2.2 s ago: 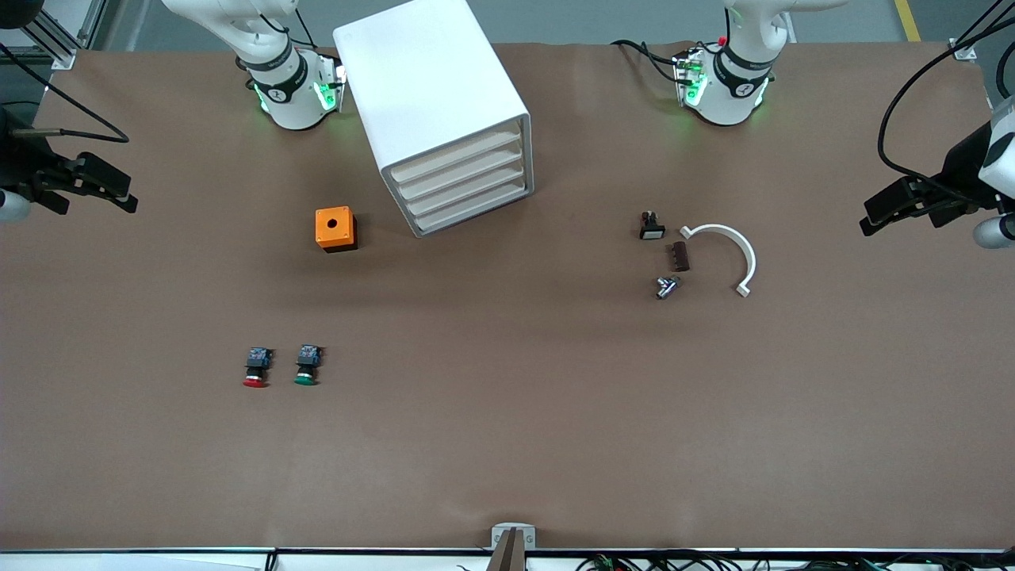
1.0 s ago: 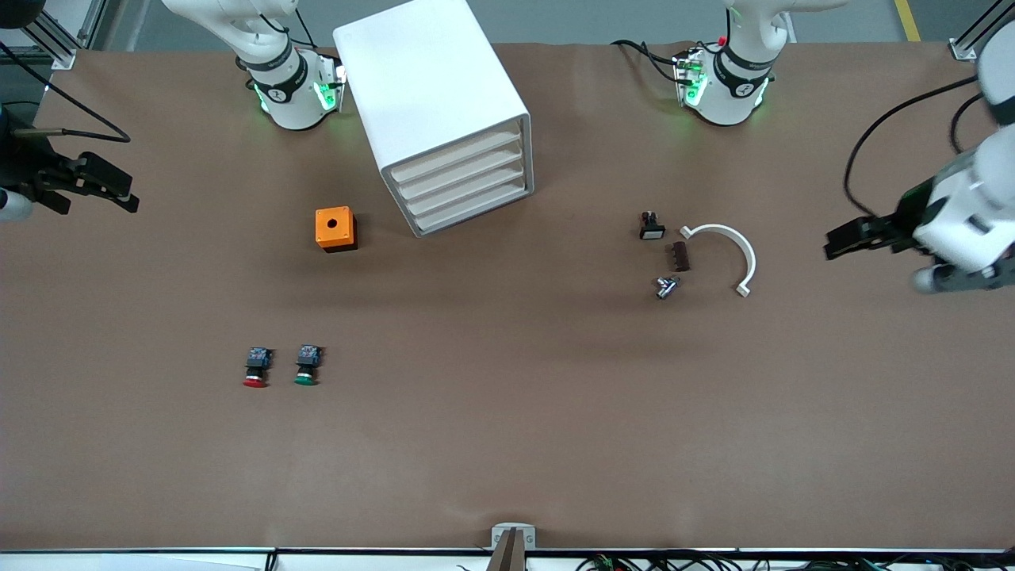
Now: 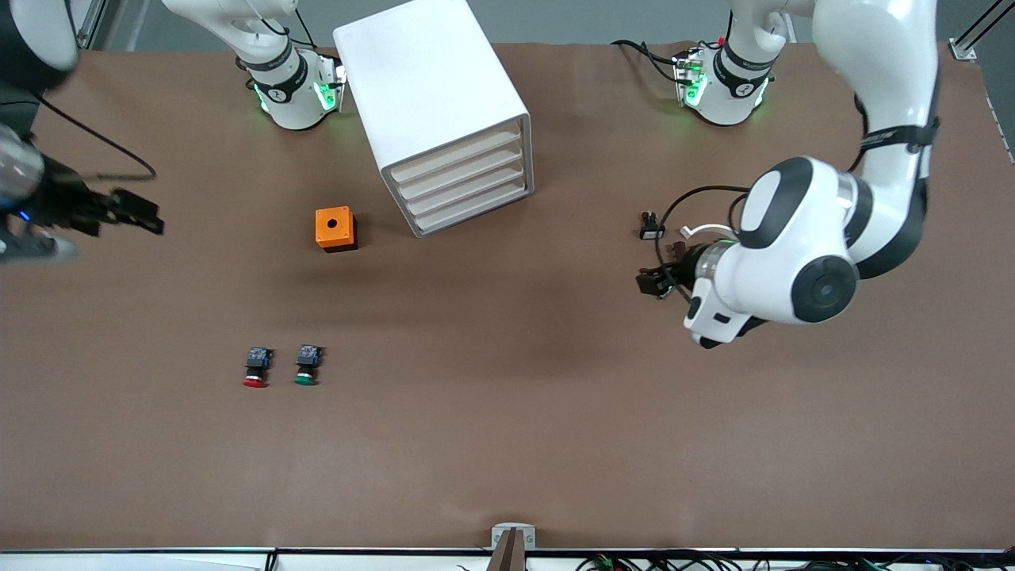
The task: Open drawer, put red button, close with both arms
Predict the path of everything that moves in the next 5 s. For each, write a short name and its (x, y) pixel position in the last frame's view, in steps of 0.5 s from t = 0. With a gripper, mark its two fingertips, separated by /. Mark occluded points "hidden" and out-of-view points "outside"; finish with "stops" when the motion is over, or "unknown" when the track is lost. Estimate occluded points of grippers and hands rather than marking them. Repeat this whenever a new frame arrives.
red push button: (257, 366) (257, 366) (257, 366) (257, 366) (257, 366) (251, 361) (251, 351) (281, 314) (311, 276) (345, 243) (397, 229)
white cabinet drawer: (431, 94) (431, 94) (431, 94) (431, 94) (431, 94) (431, 94) (431, 94) (432, 95) (433, 97) (435, 103) (447, 132)
robot's left gripper: (641, 273)/(686, 251) (589, 287)/(614, 246) (546, 271)/(555, 230) (513, 246)/(514, 212) (488, 214)/(487, 187) (477, 194)/(476, 174) (467, 173)/(466, 155) (463, 158)/(462, 148) (463, 152)/(463, 149) (469, 163)/(468, 160) (484, 189)/(483, 186)
robot's right gripper: (101, 231)/(160, 229) (142, 291)/(194, 291) (200, 329)/(246, 333) (216, 353)/(257, 360) (233, 357)/(272, 363) (249, 360)/(266, 363) (245, 343)/(263, 348) (276, 300)/(294, 309) (297, 250)/(315, 262) (352, 229)/(367, 244) (389, 222)/(403, 238)

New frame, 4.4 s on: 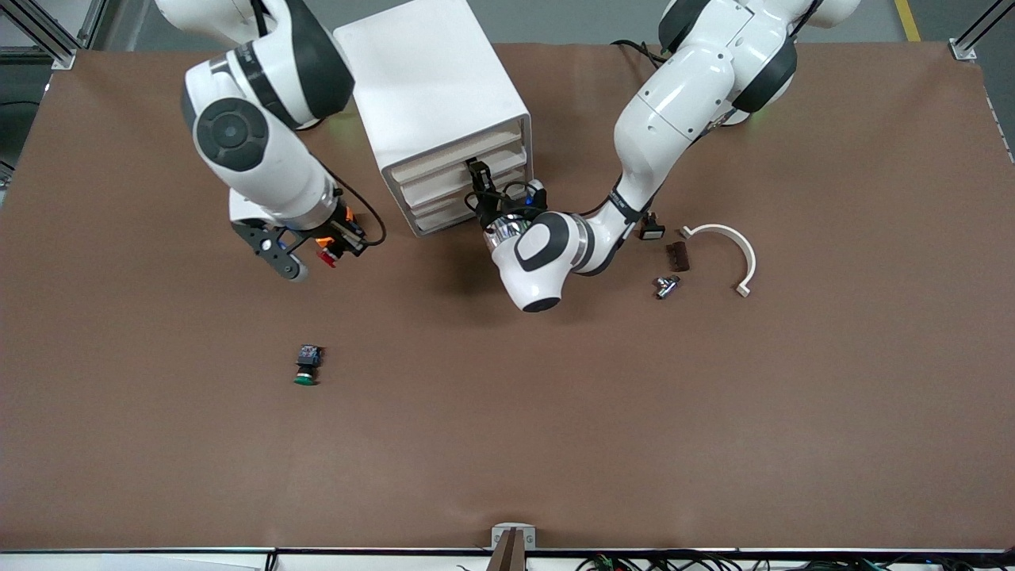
red push button: (336, 246) (388, 231) (440, 217) (487, 204) (511, 197) (512, 197) (512, 197) (512, 197) hidden hidden hidden
white cabinet drawer: (433, 98) (445, 127) (457, 156) (468, 182) (469, 187) (469, 187) (469, 187) (469, 187) (468, 183) (465, 179) (462, 172)
robot's left gripper: (467, 159)/(467, 156) (480, 184)/(480, 181) (498, 209)/(497, 206) (509, 224)/(509, 220) (515, 240)/(516, 224) (517, 266)/(534, 230) (528, 292)/(555, 252) (515, 313)/(546, 279) (498, 297)/(538, 274) (483, 276)/(523, 257) (468, 254)/(509, 238)
robot's right gripper: (342, 232)/(358, 246) (379, 225)/(393, 241) (442, 209)/(453, 225) (493, 198)/(501, 214) (514, 189)/(522, 205) (510, 183)/(526, 213) (443, 213)/(476, 246) (302, 251)/(352, 270) (172, 248)/(228, 256) (125, 246)/(182, 249) (120, 249)/(178, 251)

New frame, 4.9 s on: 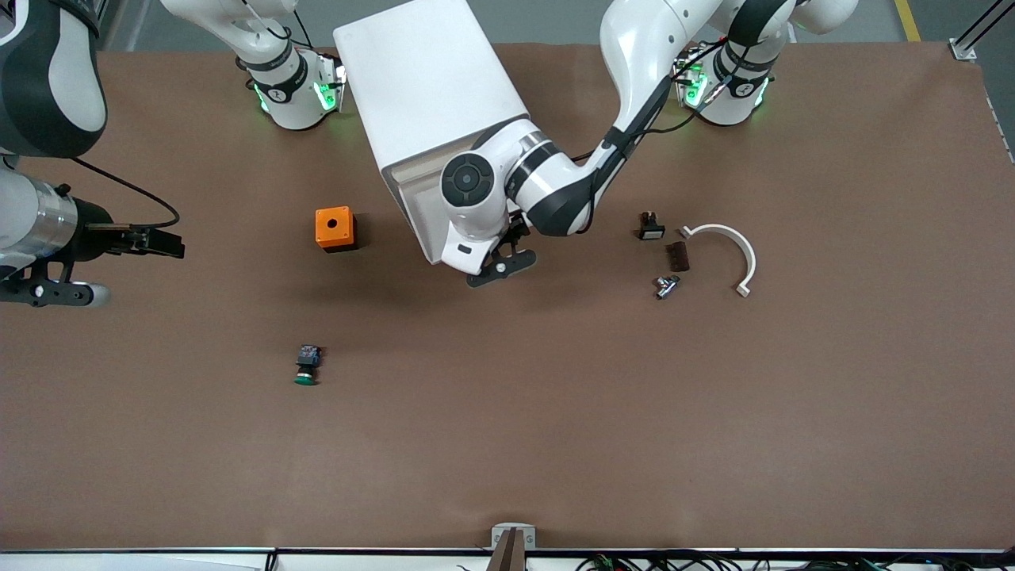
white cabinet drawer: (463, 174) (456, 158) (450, 142) (444, 128) (433, 97) stops
robot's left gripper: (470, 257)/(510, 240) (456, 240)/(497, 225) (441, 216)/(481, 201) (434, 198)/(472, 182) (435, 203)/(473, 186) (470, 252)/(511, 228) (606, 240)/(658, 219) (722, 249)/(781, 233) (795, 226)/(856, 221) (825, 210)/(884, 207) (896, 193)/(959, 190)
robot's right gripper: (122, 248)/(180, 251) (84, 254)/(147, 251) (90, 240)/(152, 238) (77, 240)/(140, 239) (60, 242)/(123, 243) (68, 237)/(132, 235) (70, 235)/(135, 234) (67, 231)/(132, 229) (65, 220)/(130, 218) (68, 222)/(133, 220) (61, 222)/(124, 221)

